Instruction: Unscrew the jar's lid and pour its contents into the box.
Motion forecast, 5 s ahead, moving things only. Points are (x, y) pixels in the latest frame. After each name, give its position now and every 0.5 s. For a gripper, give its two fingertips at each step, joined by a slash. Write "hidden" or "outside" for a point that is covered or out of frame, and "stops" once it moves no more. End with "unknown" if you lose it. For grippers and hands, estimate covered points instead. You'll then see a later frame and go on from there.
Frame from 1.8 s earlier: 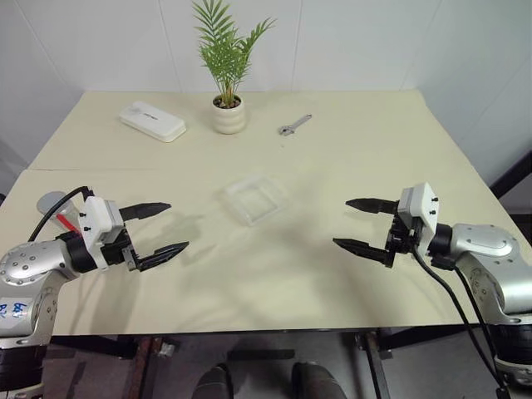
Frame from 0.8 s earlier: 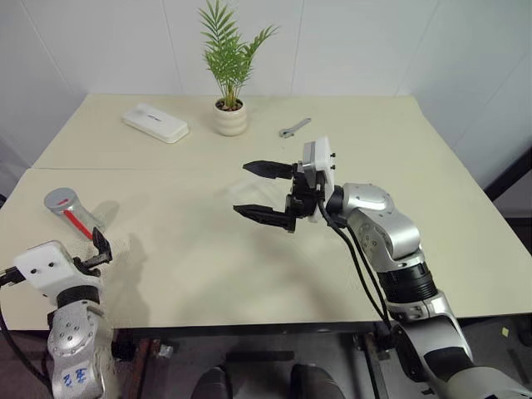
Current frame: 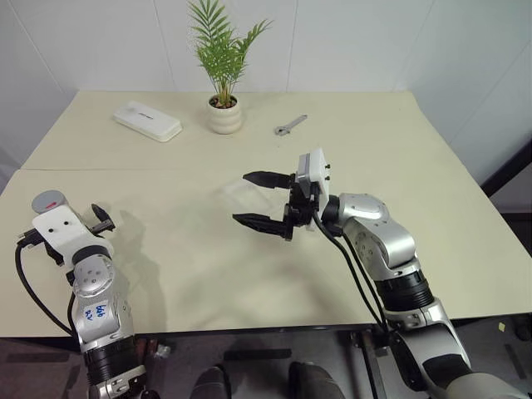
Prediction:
silver jar with red stripe: (65, 219) (70, 215) (109, 202) (200, 204) (223, 215) (228, 220) (233, 224) (219, 214) stops
gray jar lid with red arrow: (49, 203) (54, 199) (96, 186) (193, 185) (218, 195) (224, 199) (231, 202) (213, 191) stops
left gripper: (48, 219)/(92, 204) (52, 213)/(85, 202) (94, 194)/(123, 194) (198, 190)/(220, 206) (228, 200)/(242, 219) (236, 205)/(249, 226) (244, 209)/(255, 232) (230, 198)/(241, 221) stops
right gripper: (243, 176)/(232, 216) (249, 179)/(237, 217) (253, 174)/(239, 212) (239, 165)/(223, 206) (220, 171)/(205, 208) (215, 179)/(206, 212) (217, 184)/(219, 217) (225, 161)/(228, 204) (202, 160)/(198, 208) (195, 165)/(189, 210) (243, 160)/(236, 196)

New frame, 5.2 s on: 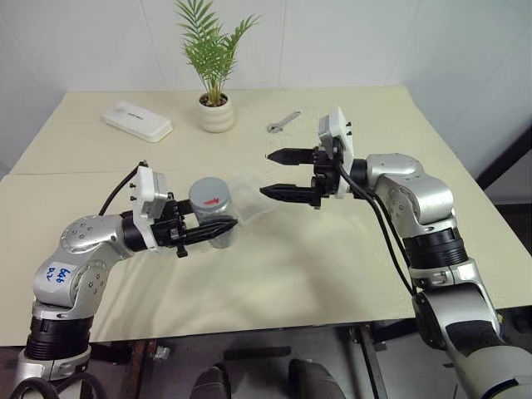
silver jar with red stripe: (215, 214) (233, 218) (252, 220) (253, 221) (250, 222) (247, 223) stops
gray jar lid with red arrow: (209, 194) (229, 198) (249, 199) (251, 200) (248, 202) (246, 203) (245, 204) stops
left gripper: (226, 199)/(239, 221) (244, 204)/(255, 226) (261, 208)/(270, 229) (263, 209)/(272, 230) (261, 210)/(270, 230) (258, 210)/(268, 231) (258, 210)/(268, 231) (258, 210)/(268, 231) (257, 210)/(267, 231) (254, 210)/(264, 230) (253, 209)/(263, 229)
right gripper: (267, 156)/(259, 190) (252, 164)/(245, 201) (229, 173)/(222, 215) (226, 176)/(220, 220) (223, 178)/(219, 224) (219, 181)/(218, 228) (227, 177)/(223, 221) (240, 174)/(236, 217) (250, 172)/(247, 214) (265, 160)/(258, 197) (251, 162)/(253, 204)

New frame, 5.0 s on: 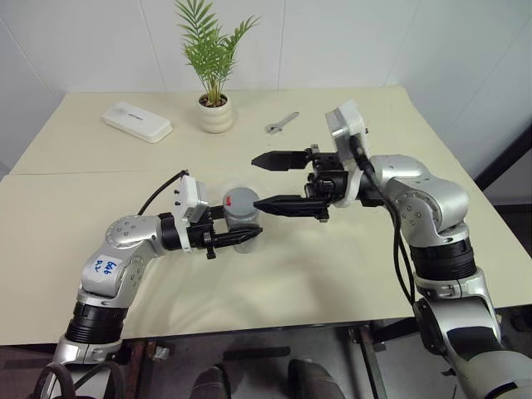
silver jar with red stripe: (244, 222) (243, 222) (240, 222) (230, 227) (223, 207) (205, 172) (210, 130) (229, 145) (215, 138) (112, 165) (83, 194)
gray jar lid with red arrow: (241, 203) (242, 202) (259, 197) (339, 196) (357, 212) hidden hidden hidden hidden hidden hidden
small brown pellets: hidden hidden hidden hidden hidden hidden hidden (247, 214) (266, 205) (263, 203) (261, 203)
left gripper: (253, 209)/(263, 229) (254, 208)/(264, 228) (251, 208)/(262, 228) (239, 212)/(251, 232) (232, 193)/(243, 212) (210, 164)/(222, 179) (213, 128)/(224, 120) (234, 136)/(247, 143) (219, 128)/(233, 131) (101, 162)/(125, 165) (74, 192)/(101, 189)
right gripper: (251, 162)/(253, 204) (228, 183)/(229, 222) (244, 182)/(240, 208) (335, 185)/(320, 197) (340, 194)/(321, 211) (301, 180)/(286, 207) (309, 185)/(292, 211) (310, 192)/(293, 215) (308, 193)/(290, 215) (304, 189)/(288, 214) (300, 190)/(285, 217)

